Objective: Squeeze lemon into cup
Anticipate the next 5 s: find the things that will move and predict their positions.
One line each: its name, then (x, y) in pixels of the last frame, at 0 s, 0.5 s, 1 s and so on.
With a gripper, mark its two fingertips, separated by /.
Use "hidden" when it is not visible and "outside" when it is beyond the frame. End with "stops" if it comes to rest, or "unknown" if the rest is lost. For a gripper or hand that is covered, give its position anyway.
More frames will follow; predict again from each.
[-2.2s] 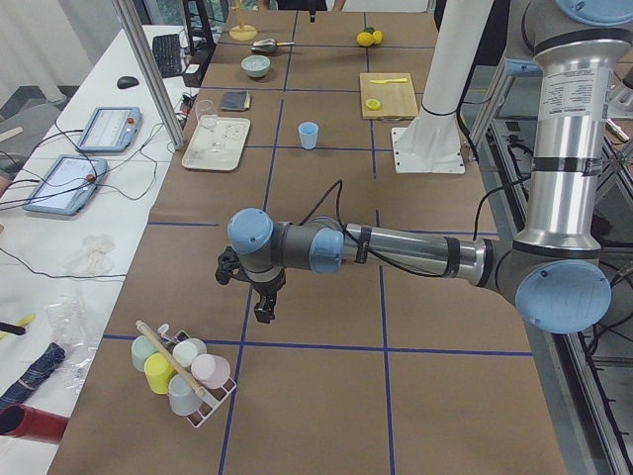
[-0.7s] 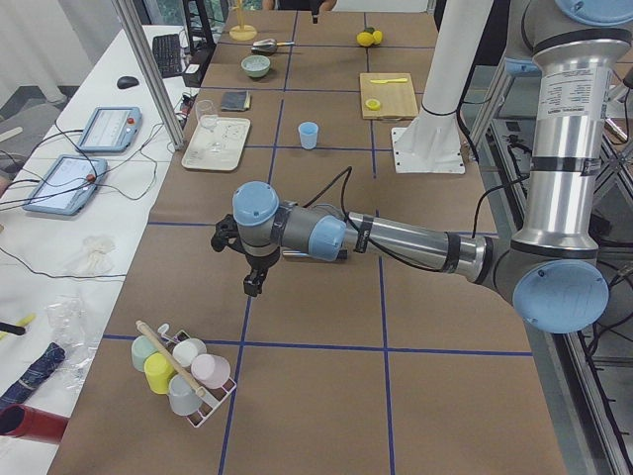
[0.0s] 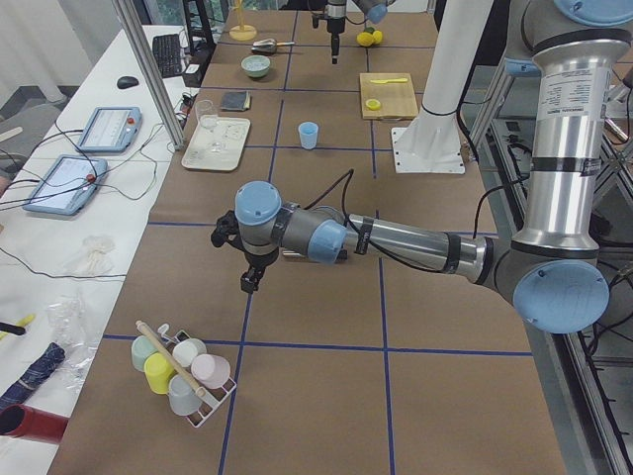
robot's right gripper: (331, 63)/(330, 56) (355, 92)/(354, 83) (361, 104)/(361, 93) (367, 107)/(366, 95) (368, 109)/(367, 97) (368, 109)/(367, 99) (368, 107)/(368, 98) (369, 103)/(368, 97) (368, 100)/(368, 94) stops

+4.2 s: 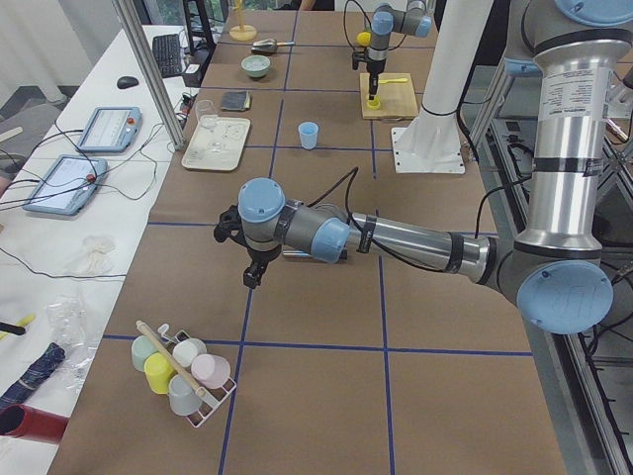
lemon slice: (373, 100) (372, 97) (371, 94) (370, 93) (369, 95) (352, 98) (334, 108) (317, 118) (308, 123) hidden hidden
robot's left gripper: (256, 283)/(274, 254) (257, 283)/(274, 254) (258, 284)/(275, 255) (259, 284)/(276, 255) (260, 286)/(277, 257) (262, 288)/(279, 258) (263, 289)/(279, 259) (263, 289)/(280, 259) (263, 287)/(280, 258) (263, 283)/(278, 254) (269, 277)/(276, 248)
robot's right gripper: (368, 100)/(368, 94) (367, 98)/(367, 92) (367, 93)/(366, 87) (366, 92)/(366, 86) (362, 97)/(362, 91) (344, 100)/(344, 95) (317, 107)/(320, 100) (302, 121)/(305, 114) (298, 128)/(302, 120) (299, 128)/(304, 118) (305, 108)/(310, 98)

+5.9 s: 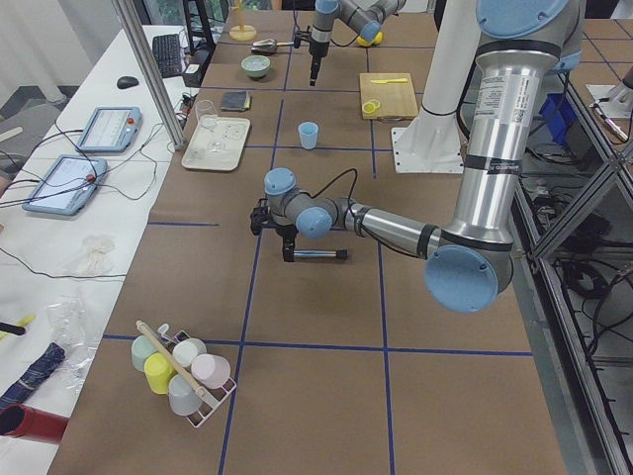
steel muddler with black tip: (315, 254) (315, 253) (315, 247) (303, 207) (296, 166) (290, 125) (286, 94) (290, 100) (293, 105) (297, 113) (298, 117)
robot's left gripper: (293, 261)/(295, 240) (299, 261)/(301, 245) (300, 254)/(300, 247) (287, 209)/(288, 202) (279, 133)/(282, 127) (276, 80)/(280, 74) (276, 90)/(279, 85) (280, 96)/(283, 91) (286, 100)/(289, 95) (289, 108)/(291, 103) (290, 114)/(293, 109)
robot's right gripper: (310, 86)/(311, 74) (309, 85)/(311, 74) (309, 85)/(311, 74) (306, 80)/(308, 70) (301, 74)/(304, 64) (300, 70)/(303, 59) (301, 67)/(304, 57) (302, 52)/(305, 44) (302, 44)/(304, 35) stops

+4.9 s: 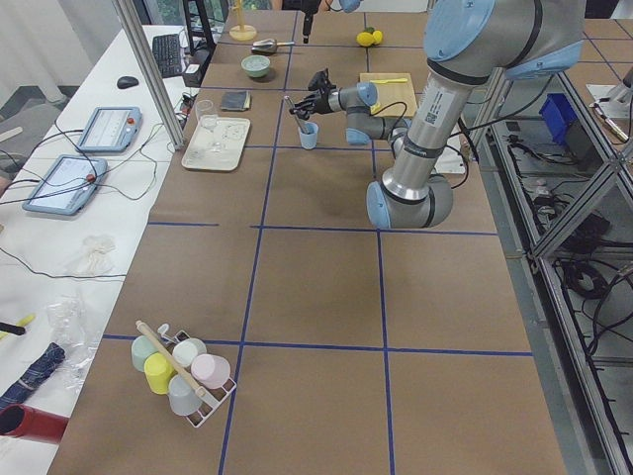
steel muddler with black tip: (298, 119) (299, 105) (299, 92) (300, 125) (301, 178) (302, 231) (303, 253) (304, 267) stops
robot's left gripper: (290, 113)/(293, 109) (292, 107)/(295, 102) (286, 72)/(290, 68) (269, 111)/(273, 107) (255, 173)/(259, 168) (281, 235)/(283, 229) (289, 263)/(290, 256) (288, 273)/(289, 266) (289, 274)/(290, 267) (288, 274)/(290, 258) (269, 263)/(277, 240)

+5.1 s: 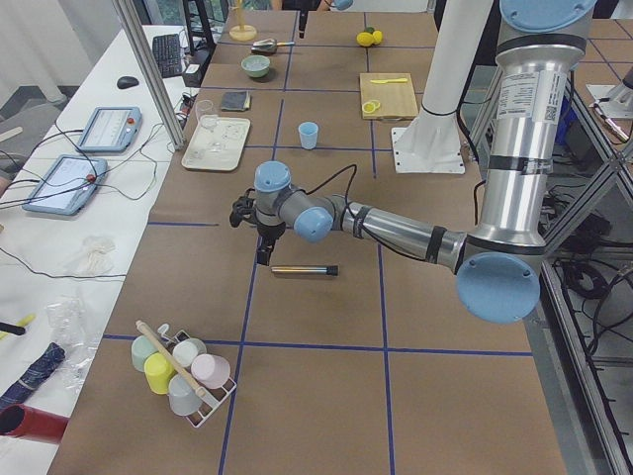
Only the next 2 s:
robot's left gripper: (266, 265)/(275, 241) (250, 313)/(265, 284) (264, 336)/(275, 302) (264, 345)/(275, 310) (260, 340)/(272, 306)
robot's right gripper: (298, 38)/(300, 29) (295, 25)/(295, 16) (300, 20)/(299, 11) stops

